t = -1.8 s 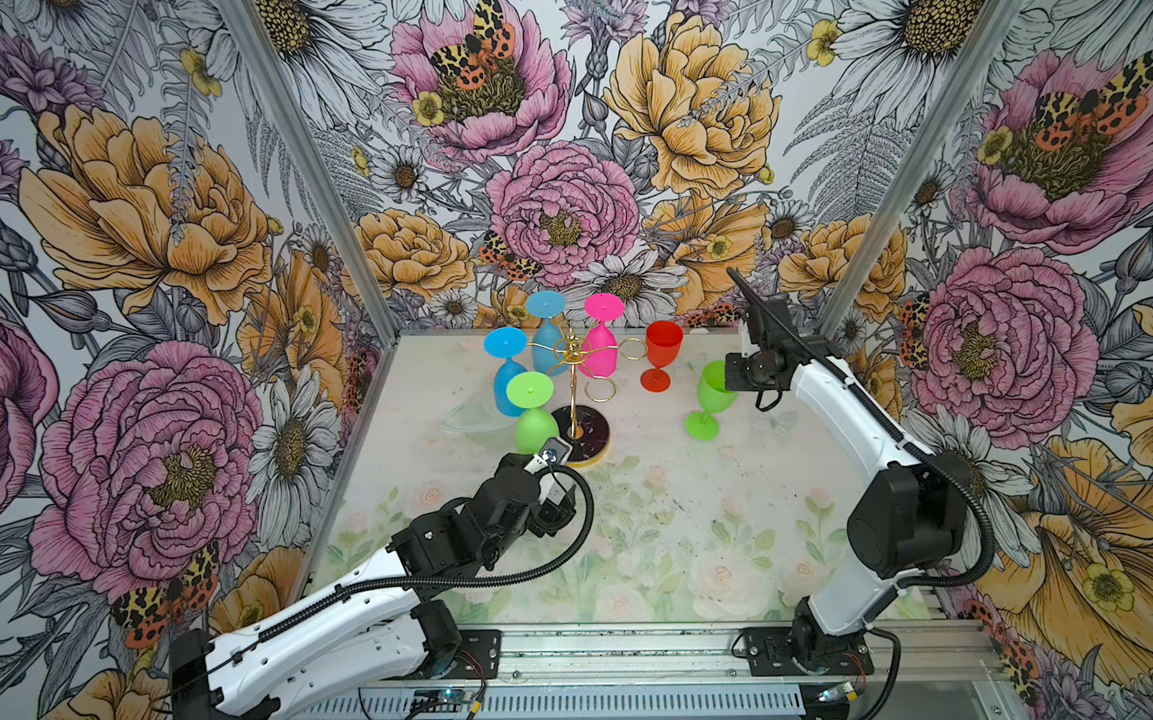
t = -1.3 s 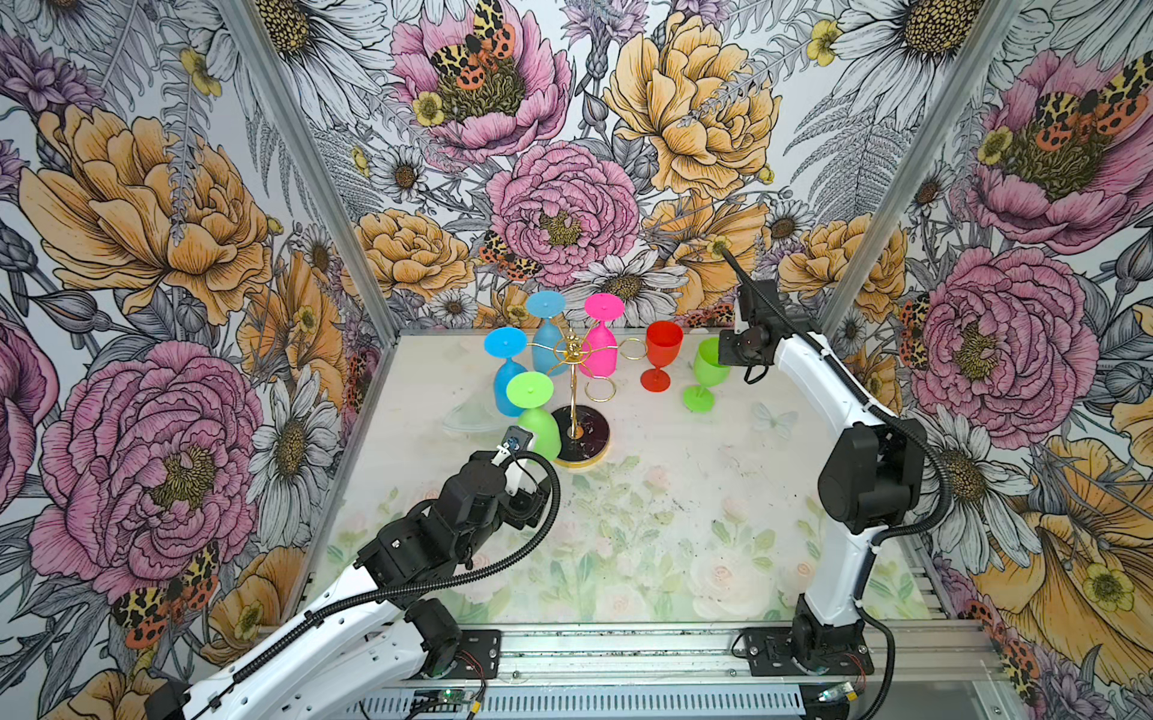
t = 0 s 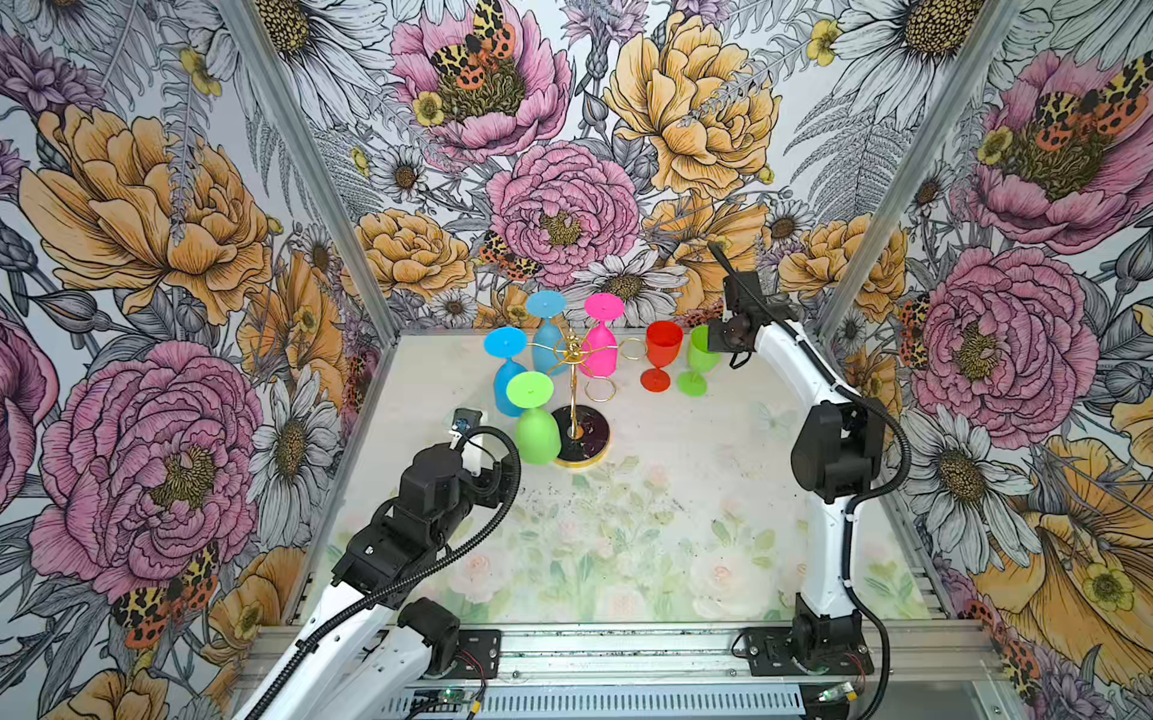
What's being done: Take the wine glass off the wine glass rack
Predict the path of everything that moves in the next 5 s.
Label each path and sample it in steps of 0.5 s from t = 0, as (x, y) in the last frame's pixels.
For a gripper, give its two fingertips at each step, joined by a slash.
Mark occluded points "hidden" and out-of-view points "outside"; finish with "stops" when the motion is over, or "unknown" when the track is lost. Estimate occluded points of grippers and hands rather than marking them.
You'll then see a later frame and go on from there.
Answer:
robot's left gripper: (470, 442)/(516, 453) (469, 442)/(515, 452) (470, 440)/(515, 449) (469, 436)/(514, 445) (465, 432)/(508, 434) (473, 421)/(509, 417) (496, 410)/(517, 397) (506, 403)/(519, 390) (512, 398)/(520, 386) stops
robot's right gripper: (724, 340)/(724, 340) (722, 336)/(723, 336) (717, 336)/(725, 336) (712, 327)/(728, 328) (704, 327)/(730, 325) (700, 386)/(725, 381) (698, 399)/(722, 394) stops

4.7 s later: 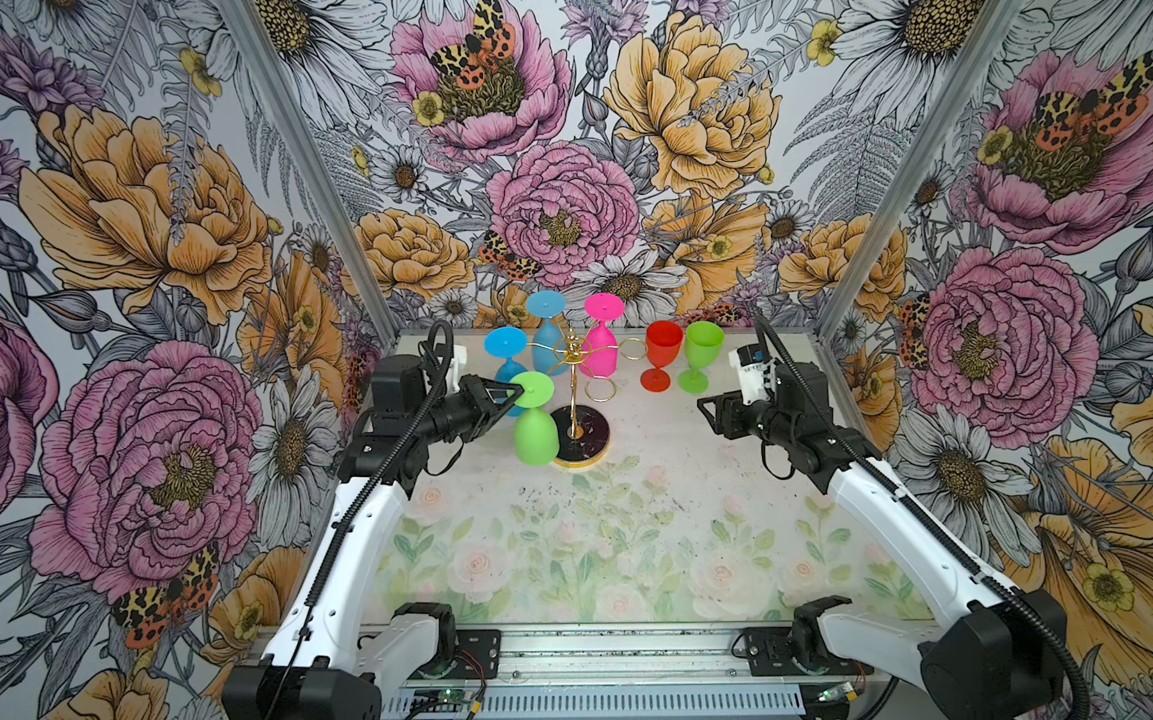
green plastic wine glass: (535, 419) (530, 418) (530, 412) (539, 396) (541, 389) (542, 387) (535, 383) (519, 394) (508, 415) (538, 443) (590, 456)
robot's left gripper: (519, 394)/(522, 389) (520, 394)/(522, 391) (520, 393)/(521, 392) (523, 379)/(523, 378) (526, 370)/(526, 369) (528, 367)/(528, 366) (520, 363)/(520, 362) (505, 373)/(505, 372) (487, 399)/(487, 398) (513, 428)/(513, 428) (574, 449)/(574, 448)

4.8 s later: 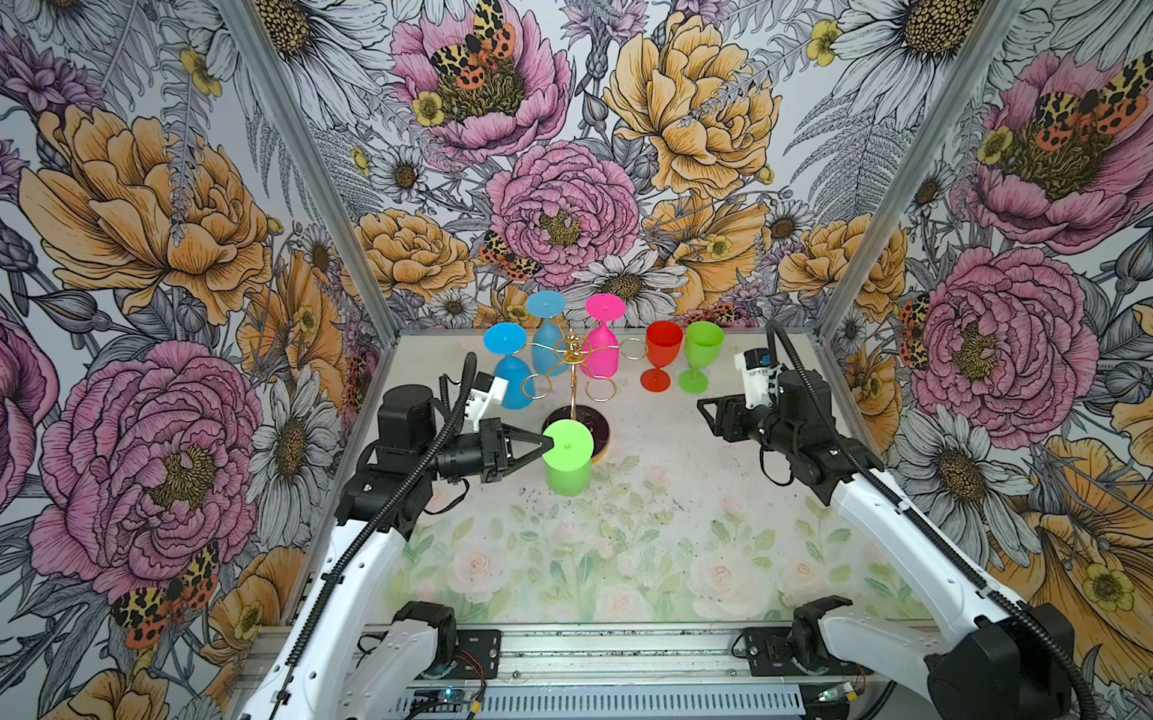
green plastic wine glass: (568, 455) (616, 457) (643, 457) (641, 454) (634, 465) stops
robot's left gripper: (551, 444)/(552, 443) (601, 453)/(602, 453) (641, 470)/(642, 471) (643, 489)/(644, 491) (637, 512)/(638, 514) (627, 520)/(627, 522) (623, 522)/(623, 524) (628, 524)/(627, 525) (626, 519)/(625, 521) stops
robot's right gripper: (699, 403)/(723, 401) (698, 410)/(722, 410) (702, 414)/(727, 416) (699, 420)/(723, 423) (693, 423)/(717, 426) (685, 421)/(708, 424) (668, 420)/(688, 422) (658, 427)/(678, 429) (656, 429)/(672, 431) stops

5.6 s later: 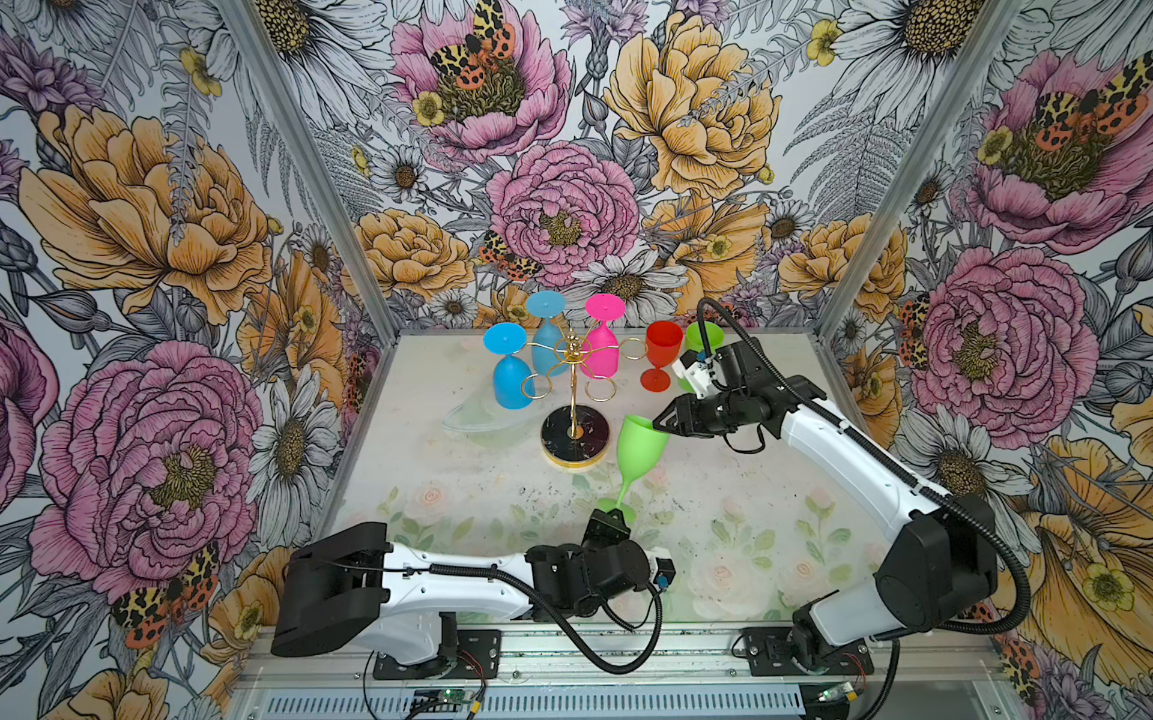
green plastic wine glass: (632, 463) (635, 460) (639, 457) (647, 452) (663, 434) (672, 403) (667, 392) stops
robot's left gripper: (619, 510)/(618, 511) (621, 508)/(620, 509) (623, 501)/(620, 509) (623, 497)/(621, 511) (615, 482)/(621, 508) (576, 457)/(603, 485) (535, 449)/(570, 469) (510, 446)/(549, 460) (495, 449)/(535, 459) (486, 451)/(525, 460) (481, 452)/(521, 460)
robot's right gripper: (654, 426)/(666, 427) (659, 425)/(661, 426) (663, 425)/(664, 425) (674, 418)/(674, 418) (690, 400)/(690, 400) (700, 374)/(701, 374) (691, 367)/(692, 367) stops

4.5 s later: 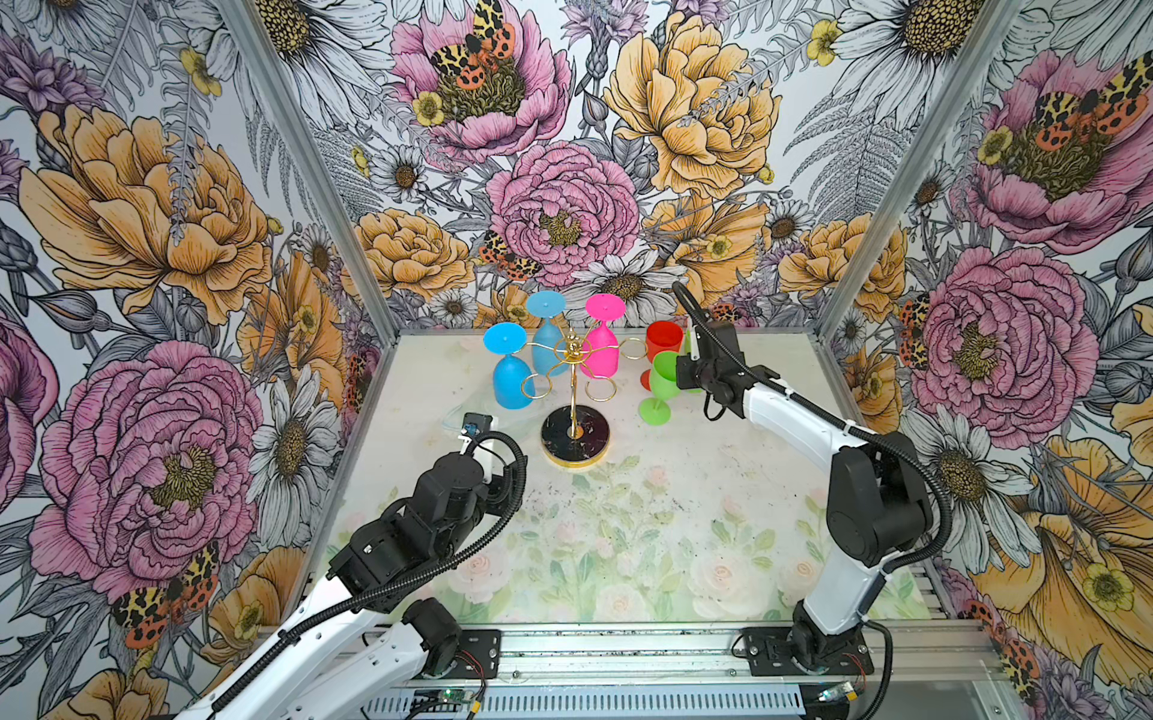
robot's left gripper: (486, 451)/(525, 460) (481, 452)/(521, 460) (480, 453)/(520, 461) (476, 453)/(517, 459) (474, 452)/(515, 458) (469, 450)/(510, 455) (452, 439)/(494, 440) (441, 400)/(474, 390) (469, 367)/(489, 354) (476, 355)/(490, 341) (481, 352)/(493, 340)
robot's right gripper: (689, 362)/(690, 362) (692, 361)/(693, 361) (693, 359)/(694, 359) (688, 359)/(689, 359) (683, 360)/(690, 359) (679, 355)/(700, 353) (681, 345)/(713, 343) (678, 376)/(707, 371) (681, 396)/(708, 389) (685, 399)/(711, 390) (687, 403)/(714, 394)

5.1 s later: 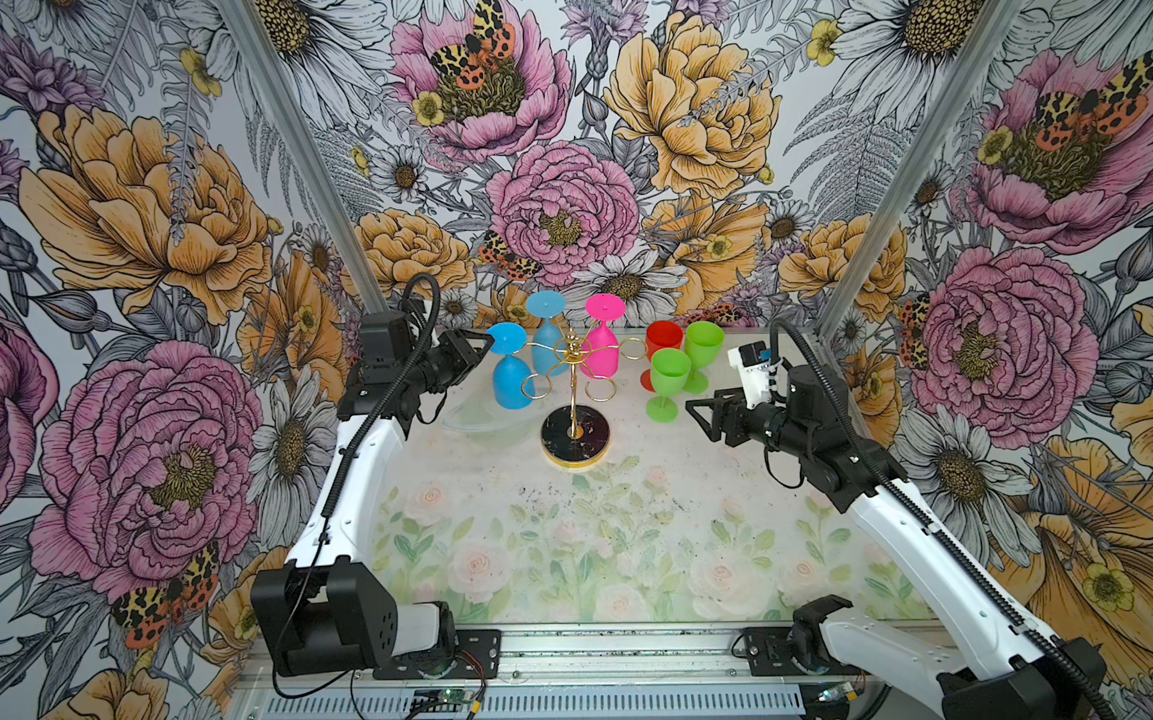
bright blue plastic wine glass: (510, 367) (510, 367) (510, 367) (506, 365) (497, 360) (503, 360) (510, 362) (519, 363) (526, 359) (510, 355) (488, 351)
robot's left gripper: (481, 350)/(492, 339) (485, 348)/(493, 338) (489, 345)/(494, 338) (490, 343)/(493, 339) (491, 336)/(492, 335) (493, 335)/(494, 334) (499, 336)/(499, 335) (508, 339)/(508, 338) (514, 332)/(515, 331) (517, 326)/(517, 325) (496, 321)/(497, 320)

